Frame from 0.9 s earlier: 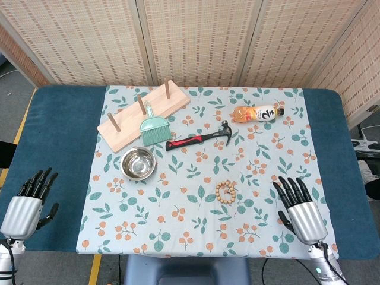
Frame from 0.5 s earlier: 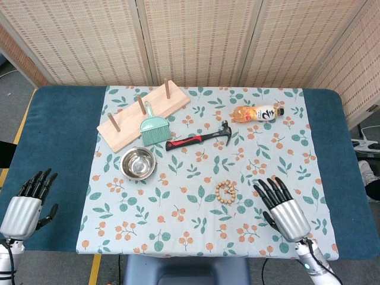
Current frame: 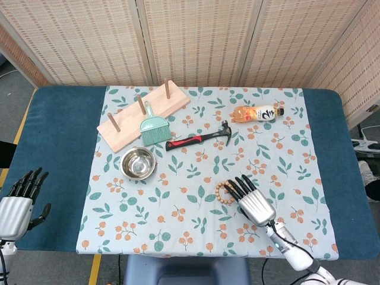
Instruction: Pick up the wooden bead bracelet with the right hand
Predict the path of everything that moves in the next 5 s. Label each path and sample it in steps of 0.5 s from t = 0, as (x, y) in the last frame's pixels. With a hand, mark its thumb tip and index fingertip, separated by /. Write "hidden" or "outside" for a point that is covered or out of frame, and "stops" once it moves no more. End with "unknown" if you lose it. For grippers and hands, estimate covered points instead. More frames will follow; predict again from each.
wooden bead bracelet: (226, 192) (226, 192) (226, 192) (226, 192) (226, 192) (226, 192) hidden (233, 197) (232, 188) (231, 183) (228, 186)
right robot hand: (240, 208)/(225, 186) (235, 206)/(224, 190) (231, 205)/(222, 193) (229, 205)/(221, 194) (228, 205)/(221, 195) (228, 205)/(222, 196) (227, 207)/(224, 200) (228, 205)/(227, 200) (229, 187)/(231, 192) (231, 176)/(232, 189) (234, 179)/(224, 195)

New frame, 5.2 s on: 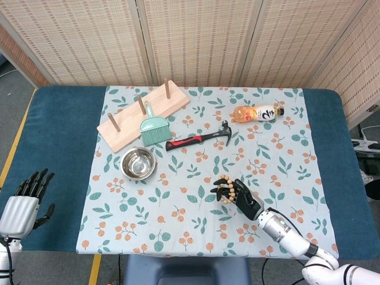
wooden bead bracelet: (226, 189) (223, 195) (225, 195) (225, 196) (224, 197) (223, 199) (222, 202) (220, 205) (220, 206) (224, 201) (231, 191)
right robot hand: (236, 180)/(218, 199) (230, 186)/(216, 205) (229, 189)/(219, 206) (227, 191)/(220, 207) (225, 195)/(219, 209) (224, 197)/(219, 212) (223, 198)/(219, 215) (220, 204)/(217, 219) (220, 208)/(217, 222) (225, 205)/(222, 217) (233, 197)/(230, 203)

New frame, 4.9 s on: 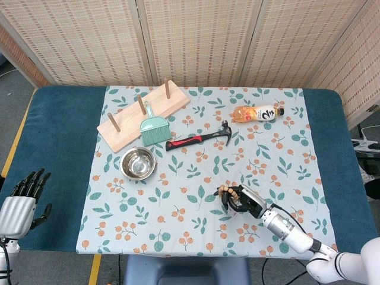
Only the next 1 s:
wooden bead bracelet: (229, 194) (243, 177) (251, 166)
right robot hand: (230, 201)/(227, 208) (245, 180)/(241, 179) (248, 168)/(246, 163)

